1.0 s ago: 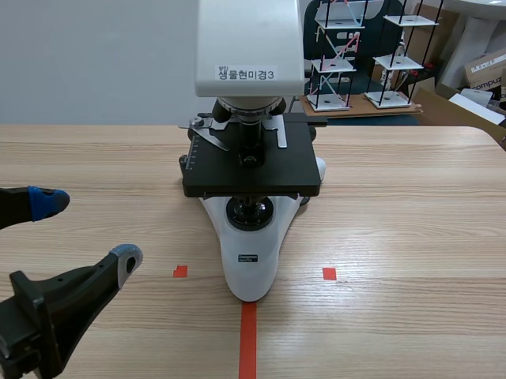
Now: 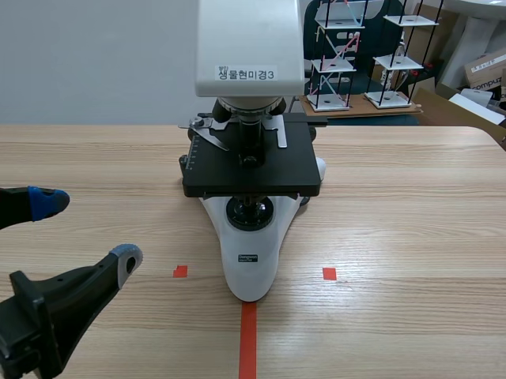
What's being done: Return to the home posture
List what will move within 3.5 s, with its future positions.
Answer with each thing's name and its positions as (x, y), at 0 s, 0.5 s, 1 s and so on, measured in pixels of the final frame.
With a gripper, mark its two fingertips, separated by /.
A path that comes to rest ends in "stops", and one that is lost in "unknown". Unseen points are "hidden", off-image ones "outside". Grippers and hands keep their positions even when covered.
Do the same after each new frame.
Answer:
robot's right gripper: outside outside (400, 176)/(445, 129) (446, 250)/(498, 178) (435, 259)/(494, 191) stops

